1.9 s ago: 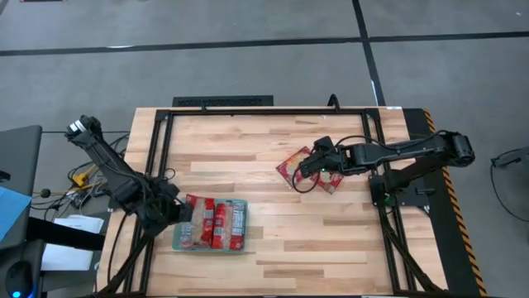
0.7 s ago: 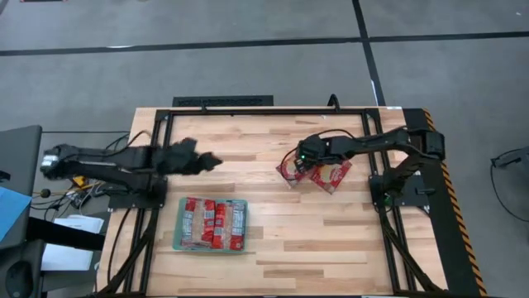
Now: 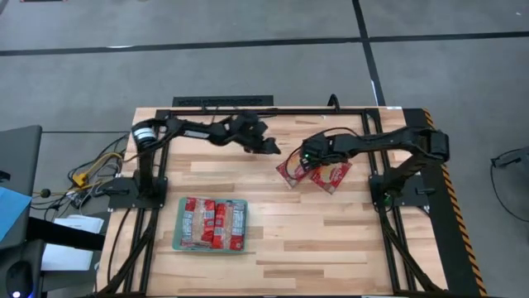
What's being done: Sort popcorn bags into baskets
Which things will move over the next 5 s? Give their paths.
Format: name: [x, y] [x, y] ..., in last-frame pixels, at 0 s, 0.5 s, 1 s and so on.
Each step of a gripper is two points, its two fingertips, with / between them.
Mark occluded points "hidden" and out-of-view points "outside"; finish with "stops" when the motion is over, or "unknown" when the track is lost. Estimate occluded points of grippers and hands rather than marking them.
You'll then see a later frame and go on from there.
red popcorn bag: [298, 166] [287, 169] [283, 172] [282, 175] [273, 177] [243, 182] [225, 198] [206, 214] [198, 222] stops
robot's left gripper: [275, 151]/[281, 151] [276, 153]/[284, 156] [272, 163]/[280, 165] [277, 170]/[281, 171] [278, 167]/[278, 167] [236, 178]/[236, 178] [199, 202]/[199, 202] [195, 214]/[196, 214] [191, 215]/[195, 215] [186, 211]/[197, 209] [211, 168]/[218, 165]
robot's right gripper: [314, 159]/[325, 154] [302, 165]/[312, 160] [293, 164]/[302, 159] [294, 165]/[303, 160] [308, 151]/[318, 146] [314, 148]/[324, 143] [313, 148]/[323, 143] [313, 148]/[323, 143] [314, 148]/[324, 143] [314, 149]/[324, 144] [334, 167]/[345, 165]

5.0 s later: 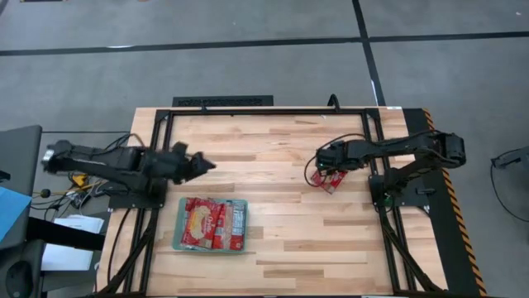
red popcorn bag: [331, 173] [318, 170] [300, 172] [292, 174] [289, 173] [283, 172] [270, 168] [249, 173] [222, 207] [225, 220] [229, 224]
robot's left gripper: [209, 170]/[215, 166] [247, 148]/[253, 146] [271, 160]/[277, 158] [270, 165]/[278, 164] [272, 169]/[280, 168] [274, 171]/[282, 170] [277, 166]/[278, 166] [247, 170]/[247, 171] [220, 207]/[220, 207] [224, 218]/[225, 218] [229, 220]/[230, 220]
robot's right gripper: [333, 166]/[345, 164] [327, 171]/[338, 170] [296, 170]/[304, 167] [305, 173]/[311, 171] [301, 177]/[305, 176] [293, 175]/[295, 173] [297, 162]/[298, 161] [313, 147]/[313, 147] [310, 152]/[311, 151] stops

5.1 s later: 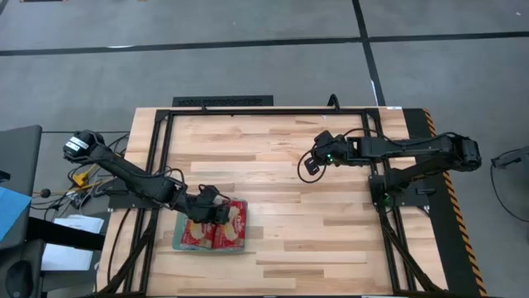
robot's left gripper: [228, 220]/[230, 221] [213, 212]/[219, 213] [209, 211]/[213, 212] [199, 213]/[200, 214] [198, 207]/[198, 207] [203, 213]/[203, 213] [194, 214]/[194, 214] [198, 179]/[198, 179] [180, 149]/[180, 149] [187, 169]/[187, 169] [186, 167]/[186, 167]
robot's right gripper: [311, 152]/[311, 152] [311, 152]/[311, 152] [310, 152]/[311, 152] [311, 151]/[311, 151] [311, 150]/[312, 149] [311, 150]/[312, 150] [312, 150]/[312, 150] [293, 146]/[294, 145] [316, 123]/[316, 123] [331, 146]/[330, 146] [350, 140]/[349, 139]

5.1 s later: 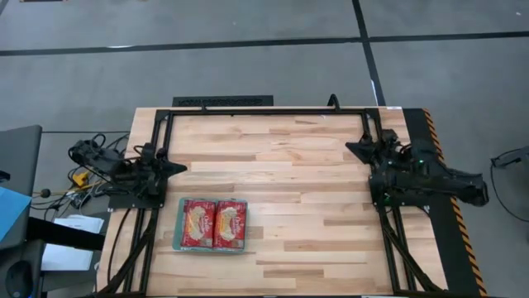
robot's left gripper: [187, 167]/[187, 167] [197, 177]/[197, 177] [203, 188]/[203, 188] [202, 195]/[202, 195] [190, 219]/[190, 219] [186, 223]/[186, 223] [195, 214]/[195, 214] stops
robot's right gripper: [348, 144]/[347, 143] [339, 148]/[339, 147] [335, 150]/[335, 149] [330, 156]/[330, 155] stops

